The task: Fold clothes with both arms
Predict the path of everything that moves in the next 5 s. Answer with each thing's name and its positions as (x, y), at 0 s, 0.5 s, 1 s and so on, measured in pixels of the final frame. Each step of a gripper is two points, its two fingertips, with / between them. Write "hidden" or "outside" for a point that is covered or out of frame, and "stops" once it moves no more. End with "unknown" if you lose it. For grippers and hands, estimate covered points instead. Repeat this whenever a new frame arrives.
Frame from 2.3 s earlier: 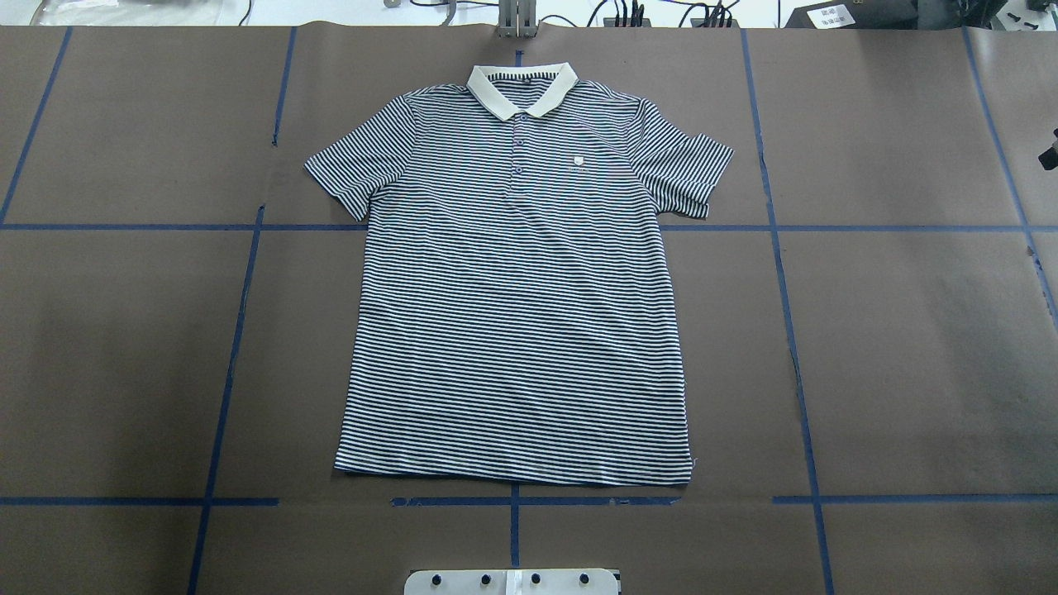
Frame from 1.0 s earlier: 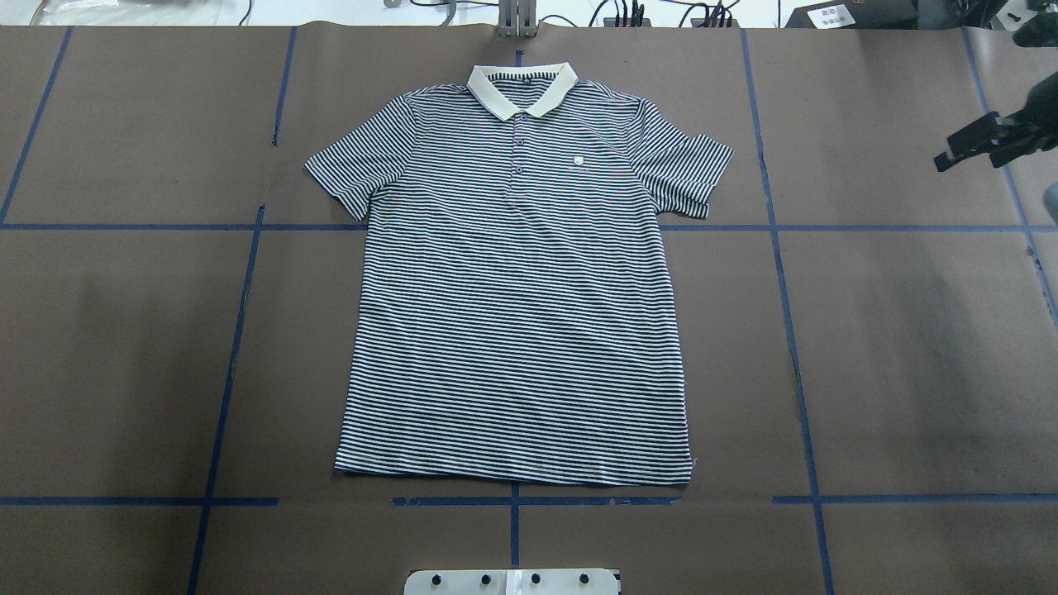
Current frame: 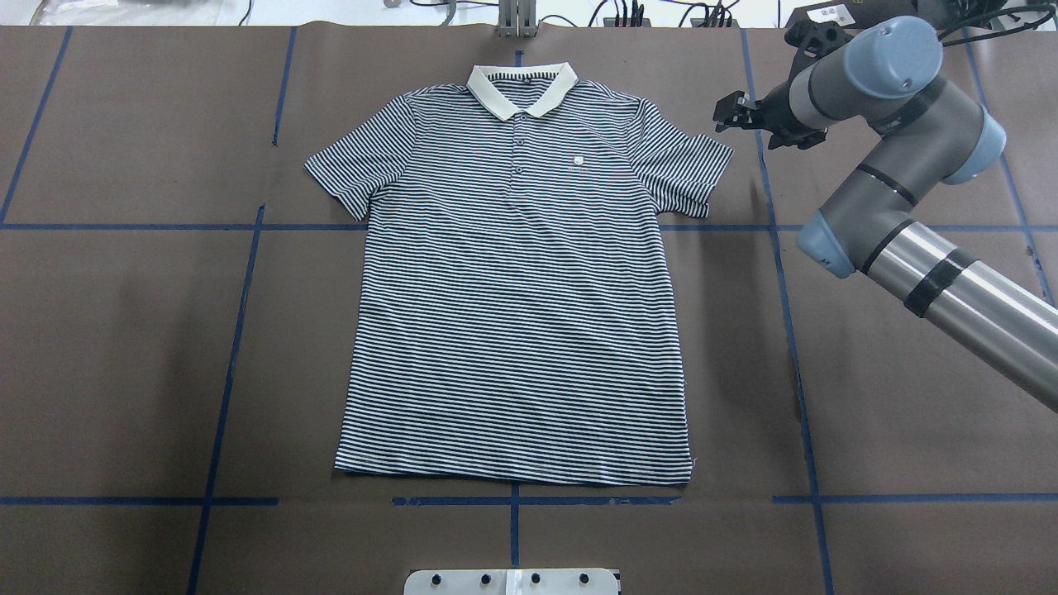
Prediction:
robot's left gripper: outside outside outside outside outside outside outside outside outside (12, 121)/(54, 137) (146, 113)/(195, 118)
robot's right gripper: (720, 127)/(769, 143) (705, 140)/(748, 154) (715, 141)/(750, 152) (712, 150)/(743, 159) (724, 154)/(725, 154) (709, 139)/(709, 139) (632, 137)/(632, 137) (589, 134)/(589, 134) (579, 124)/(602, 132) (606, 119)/(660, 141) (663, 124)/(718, 150)

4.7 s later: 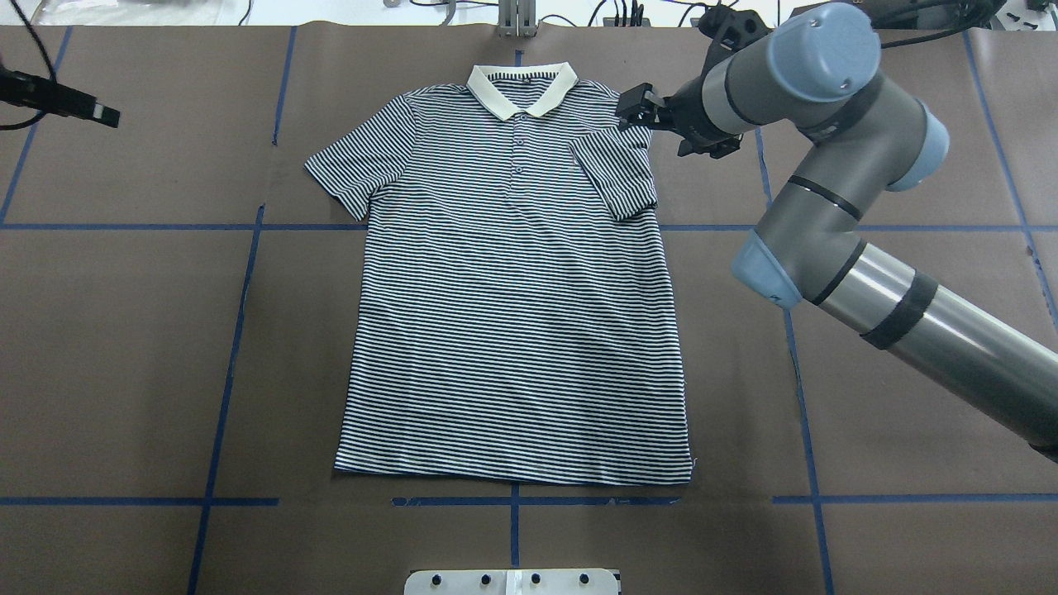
robot's left gripper: (79, 115)/(124, 125) (159, 108)/(210, 112) (198, 118)/(251, 122) (265, 141)/(308, 142) (288, 157)/(322, 158) (294, 162)/(322, 162) (297, 163)/(322, 164) (299, 167)/(324, 168) (317, 167)/(318, 167) (357, 147)/(358, 147) (423, 151)/(424, 151)
robot's right gripper: (624, 126)/(679, 149) (692, 119)/(746, 145) (755, 114)/(807, 141) (777, 122)/(828, 145) stops

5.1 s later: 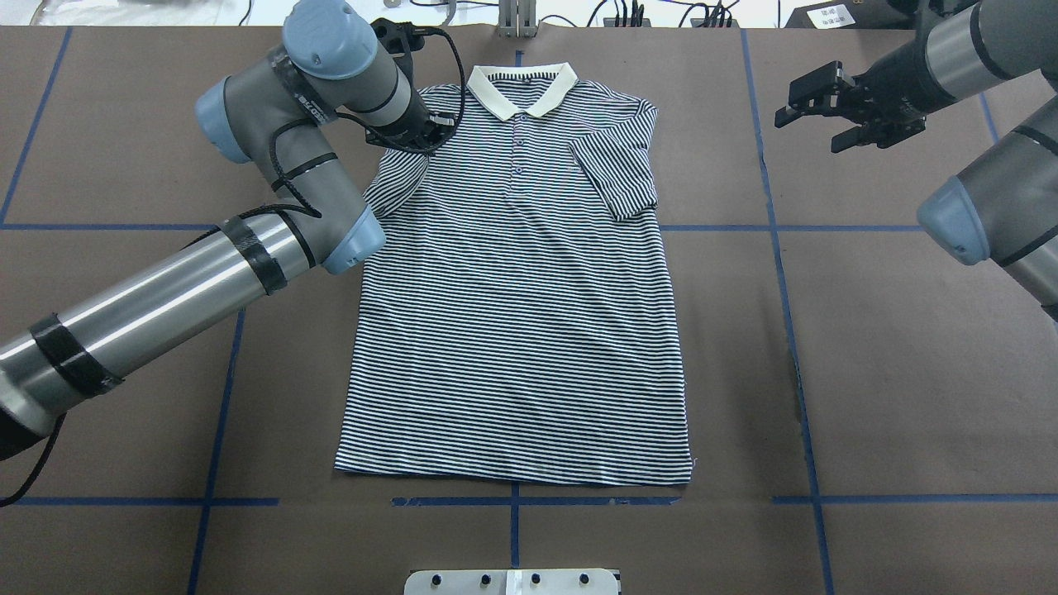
robot's left gripper: (431, 151)/(432, 151) (439, 148)/(440, 148) (440, 142)/(444, 141) (423, 171)/(461, 169) (383, 236)/(420, 235) stops
robot's right gripper: (776, 122)/(828, 145) (775, 120)/(826, 144) (774, 119)/(826, 143) (721, 147)/(773, 176) (600, 283)/(652, 315) (611, 385)/(666, 416) (639, 424)/(688, 453) (647, 441)/(693, 468) (661, 449)/(704, 474) (668, 461)/(694, 477) (670, 473)/(672, 474)

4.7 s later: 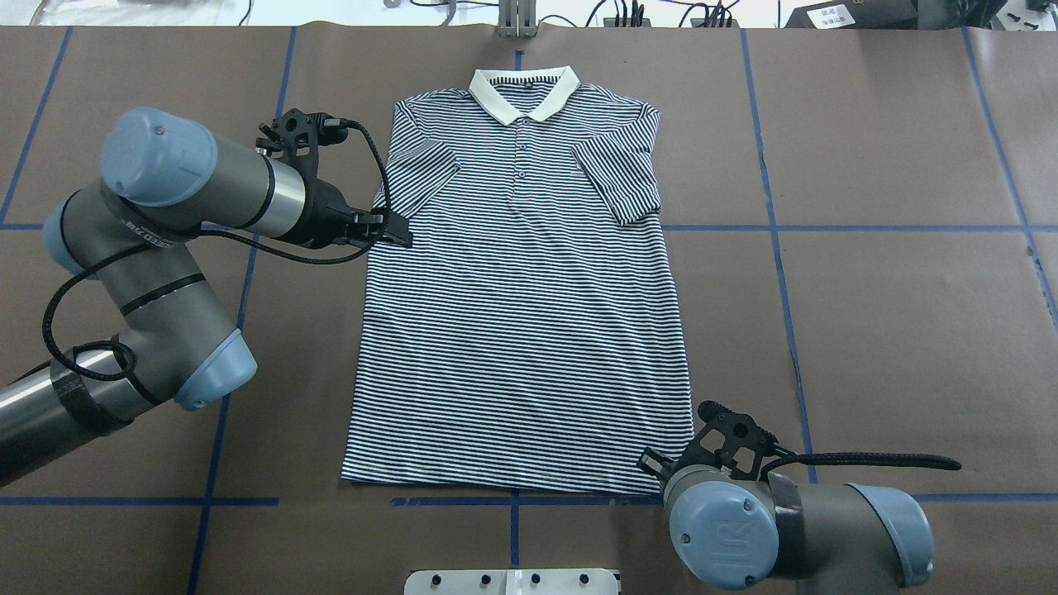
striped polo shirt: (521, 291) (521, 292) (521, 293) (521, 293) (521, 293) (521, 294) (521, 301) (524, 330) (522, 284) (520, 244) (518, 227)
robot's left gripper: (372, 241)/(412, 240) (391, 252)/(432, 245) (357, 379)/(402, 371) (332, 446)/(376, 436) (332, 470)/(370, 463) (353, 472)/(355, 472) (355, 495)/(356, 495) (361, 506)/(361, 506) (372, 347)/(372, 347) (355, 213)/(356, 213) (358, 163)/(359, 163)
robot's right gripper: (675, 470)/(683, 475) (667, 469)/(669, 471) (666, 462)/(668, 464) (667, 459)/(669, 460) (667, 458)/(670, 460) (667, 458)/(669, 460) (673, 462)/(676, 464) (701, 455)/(704, 457) (675, 343)/(678, 345) (656, 218)/(658, 219) (644, 149)/(646, 150)

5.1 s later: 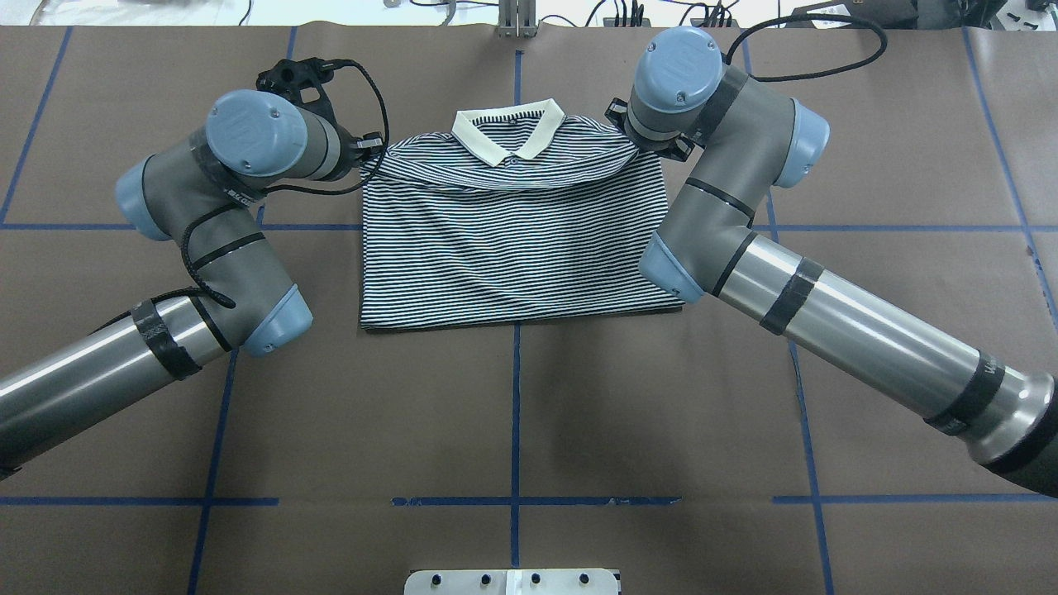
robot's left gripper: (359, 160)/(360, 160) (358, 150)/(359, 150) (366, 139)/(366, 139) (368, 131)/(368, 131) (352, 133)/(353, 133) (354, 135)/(355, 134) (365, 132)/(365, 132) (369, 126)/(369, 126) (367, 128)/(369, 128) stops
robot's right gripper: (640, 145)/(642, 146) (643, 138)/(645, 139) (644, 136)/(646, 137) (642, 143)/(644, 144) (660, 144)/(663, 145) (666, 134)/(668, 135) (658, 132)/(660, 133) (652, 137)/(654, 138) (643, 135)/(652, 140) (626, 126)/(653, 140) (645, 203)/(677, 221)

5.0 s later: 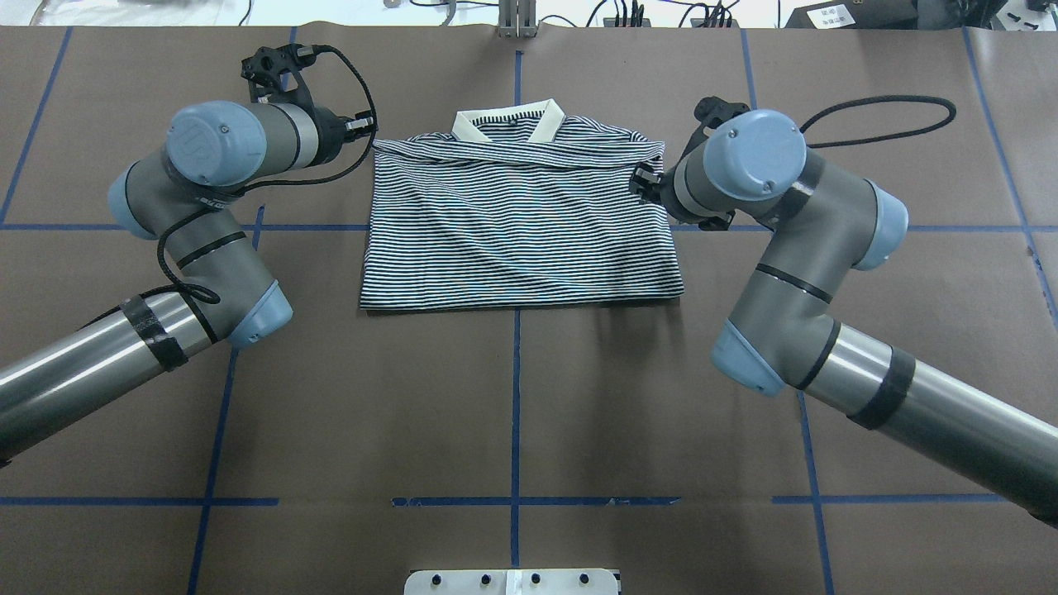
striped polo shirt: (519, 215) (519, 215) (519, 215) (522, 218) (537, 230) (551, 243) (570, 272) (604, 373) (610, 393) stops
robot's left gripper: (362, 131)/(366, 130) (361, 134)/(366, 133) (360, 135)/(364, 133) (356, 136)/(361, 135) (350, 140)/(355, 139) (349, 140)/(354, 139) (355, 136)/(360, 134) (368, 148)/(375, 146) (386, 217)/(396, 214) (401, 326)/(432, 318) (399, 352)/(433, 344)
robot's right gripper: (644, 199)/(675, 215) (660, 254)/(692, 275) (662, 286)/(693, 305) (666, 293)/(686, 305) (675, 293)/(675, 293) (682, 292)/(682, 292) (717, 391)/(717, 391) (703, 561)/(703, 561) (705, 481)/(739, 502) (703, 351)/(758, 390) (681, 316)/(734, 355)

